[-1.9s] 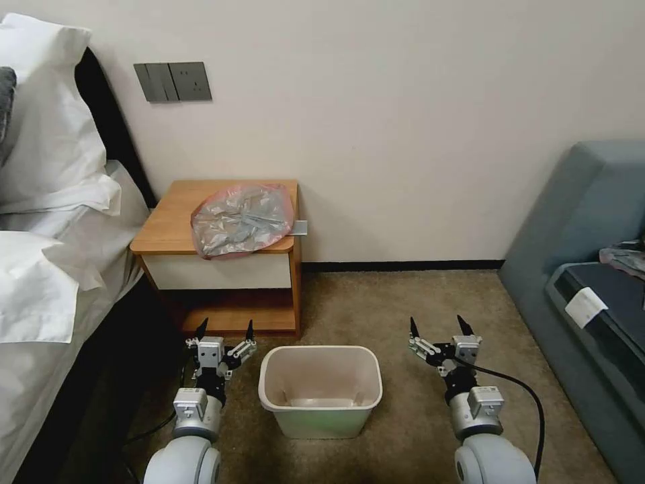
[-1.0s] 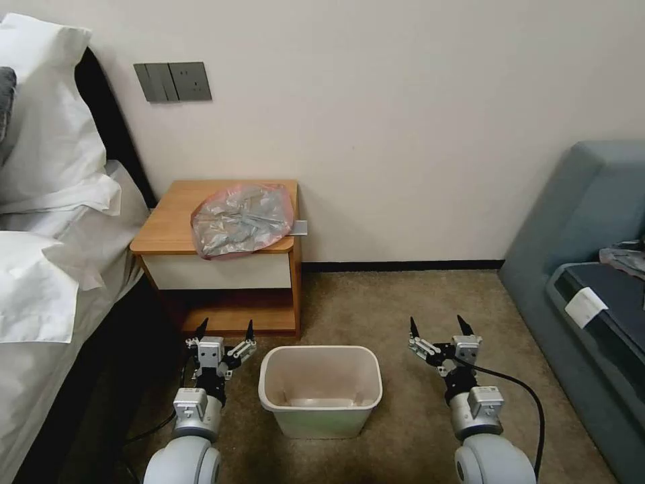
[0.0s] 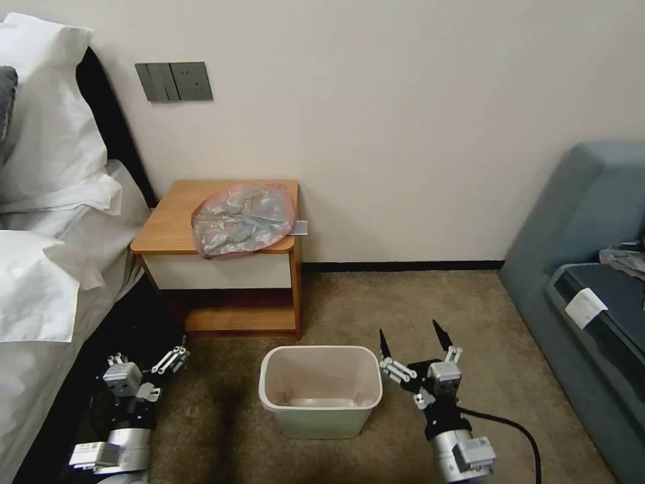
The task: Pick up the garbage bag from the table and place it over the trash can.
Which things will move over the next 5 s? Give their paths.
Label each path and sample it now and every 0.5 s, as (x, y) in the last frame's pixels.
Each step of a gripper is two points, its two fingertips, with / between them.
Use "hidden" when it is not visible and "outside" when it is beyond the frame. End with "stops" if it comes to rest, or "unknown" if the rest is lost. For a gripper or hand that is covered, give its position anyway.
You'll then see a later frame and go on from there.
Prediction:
gray garbage bag with pink rim: (243, 220) (243, 220) (243, 220) (243, 220) (243, 220) (243, 220) (244, 221) (239, 228) (231, 238) (235, 273) (246, 328)
robot's left gripper: (133, 325)/(184, 319) (139, 326)/(189, 322) (138, 338)/(188, 331) (134, 355)/(185, 346) (131, 359)/(183, 349) (125, 364)/(178, 352) (126, 366)/(179, 354) (126, 366)/(179, 353) (124, 367)/(176, 354) (114, 366)/(166, 351) (116, 364)/(167, 349)
robot's right gripper: (433, 321)/(382, 330) (416, 281)/(376, 278) (342, 237)/(321, 219) (321, 231)/(301, 208) (311, 236)/(291, 212) (307, 235)/(294, 221) (302, 232)/(300, 229) (299, 229)/(299, 229) (285, 232)/(285, 232) (287, 257)/(287, 257) (306, 328)/(305, 327)

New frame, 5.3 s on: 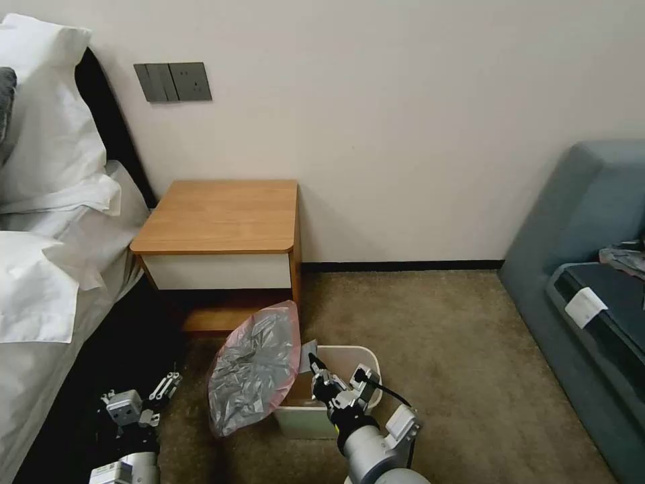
gray garbage bag with pink rim: (255, 367) (258, 370) (278, 370) (276, 370) (275, 368) (276, 366) (280, 368) (281, 366) stops
robot's left gripper: (120, 363)/(172, 348) (121, 359)/(173, 346) (138, 329)/(189, 321) (231, 305)/(274, 312) (244, 350)/(283, 347) (238, 370)/(277, 363) (234, 368)/(273, 358) (241, 377)/(278, 369) (236, 377)/(274, 370) (232, 380)/(271, 373) (254, 379)/(272, 376)
robot's right gripper: (309, 356)/(309, 356) (328, 367)/(322, 364) (383, 358)/(354, 349) (405, 333)/(368, 316) (394, 330)/(357, 313) (394, 336)/(356, 320) (395, 336)/(357, 320) (395, 340)/(357, 324) (396, 339)/(358, 322) (394, 338)/(356, 321) (400, 337)/(361, 319)

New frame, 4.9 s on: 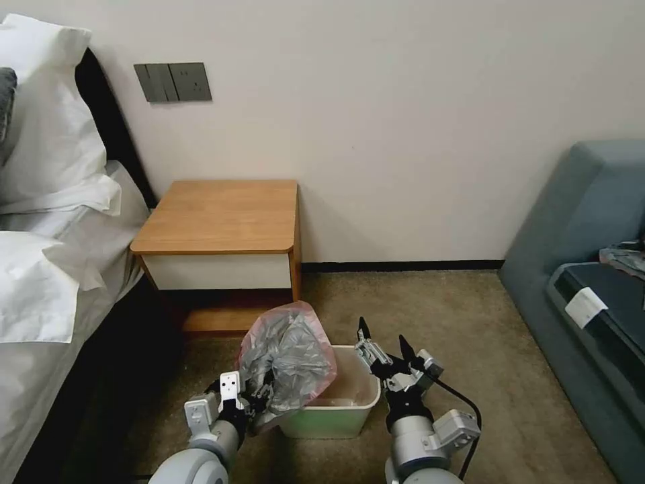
gray garbage bag with pink rim: (286, 365) (282, 366) (257, 329) (253, 319) (250, 318) (249, 319) (252, 323) (255, 325) (253, 321) (256, 321) (259, 322)
pale green trash can: (319, 390) (308, 391) (286, 352) (283, 345) (278, 344) (275, 346) (281, 346) (285, 345) (283, 338) (285, 340) (287, 342)
robot's left gripper: (251, 379)/(273, 375) (256, 379)/(260, 378) (234, 344)/(237, 343) (226, 324)/(229, 324) (222, 320)/(226, 320) (221, 319)/(224, 319) (222, 318)/(226, 319) (222, 316)/(226, 317) (220, 316)/(224, 317) (223, 314)/(227, 315) (226, 316)/(230, 317)
robot's right gripper: (398, 338)/(360, 320) (398, 335)/(360, 317) (355, 315)/(312, 318) (322, 292)/(284, 309) (296, 292)/(266, 308) (279, 298)/(270, 302) (274, 296)/(274, 296) (305, 289)/(305, 289) (318, 284)/(318, 284) (315, 289)/(297, 298) (299, 287)/(268, 302)

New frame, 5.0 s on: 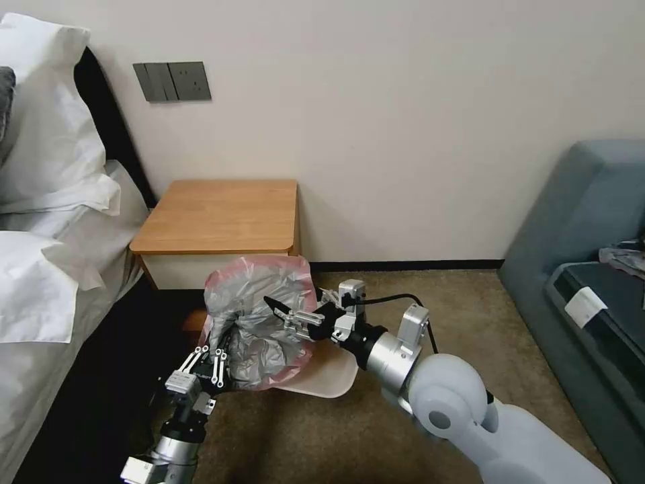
gray garbage bag with pink rim: (259, 322) (259, 321) (257, 321) (263, 321) (276, 319) (268, 322) stops
pale green trash can: (287, 342) (287, 341) (283, 335) (279, 330) (272, 325) (262, 322) stops
robot's left gripper: (226, 316)/(230, 317) (227, 315)/(231, 315) (224, 312)/(228, 313) (217, 308)/(221, 308) (209, 302)/(213, 302) (199, 302)/(202, 302) (193, 307)/(197, 307) stops
robot's right gripper: (299, 287)/(268, 302) (285, 287)/(273, 293) (288, 291)/(287, 291) (315, 289)/(315, 289) (345, 290)/(345, 291) (353, 302)/(351, 303) (371, 316)/(346, 329) (354, 324)/(310, 335) (341, 338)/(299, 340) (338, 329)/(299, 328) (334, 320)/(299, 320)

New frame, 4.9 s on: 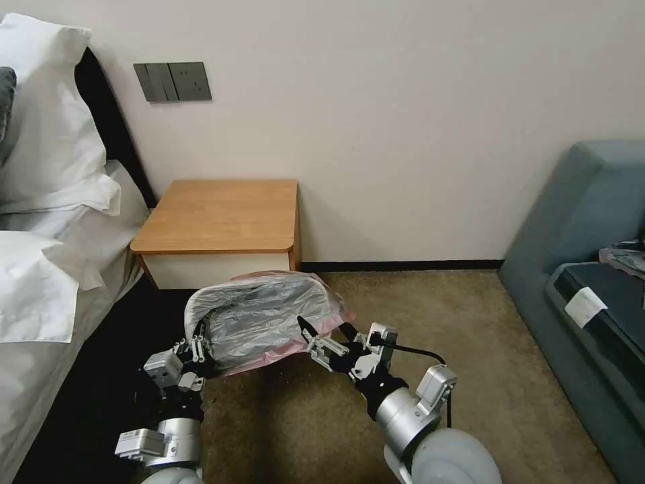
robot's left gripper: (194, 309)/(197, 308) (199, 311)/(203, 310) (204, 310)/(207, 310) (199, 307)/(202, 307) (190, 303)/(194, 302) (187, 300)/(190, 299) (183, 299)/(186, 298) (186, 300)/(189, 299) (189, 300)/(193, 299) (190, 301)/(193, 300) (193, 307)/(196, 306)
robot's right gripper: (336, 323)/(298, 322) (320, 316)/(303, 317) (317, 318)/(316, 318) (323, 322)/(322, 323) (323, 330)/(323, 330) (324, 337)/(324, 337) (335, 337)/(334, 337) (294, 348)/(287, 349) (303, 329)/(269, 349) (324, 302)/(291, 347) (328, 294)/(310, 339)

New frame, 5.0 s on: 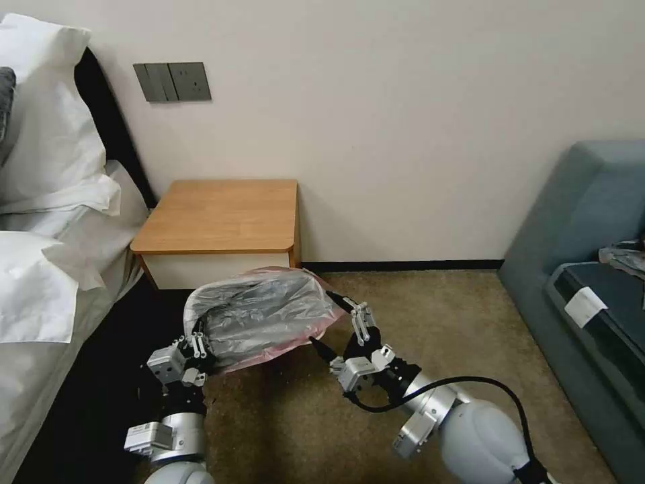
gray garbage bag with pink rim: (263, 318) (265, 321) (266, 323) (269, 325) (271, 324) (271, 326) stops
pale green trash can: (258, 316) (260, 319) (263, 321) (268, 324) stops
robot's left gripper: (193, 307)/(196, 306) (194, 309)/(197, 308) (197, 310)/(200, 309) (203, 311)/(206, 311) (203, 311)/(206, 311) (204, 312)/(207, 311) (204, 313)/(208, 312) (204, 312)/(207, 311) (206, 314)/(209, 313) (208, 317)/(211, 316) (207, 320)/(210, 318)
robot's right gripper: (328, 294)/(310, 339) (332, 299)/(326, 339) (325, 296)/(322, 334) (313, 303)/(311, 335) (310, 314)/(309, 326) (308, 326)/(308, 326) (311, 342)/(311, 342) (309, 364)/(309, 364) (320, 377)/(320, 378) (329, 366)/(329, 366) (334, 364)/(334, 367)

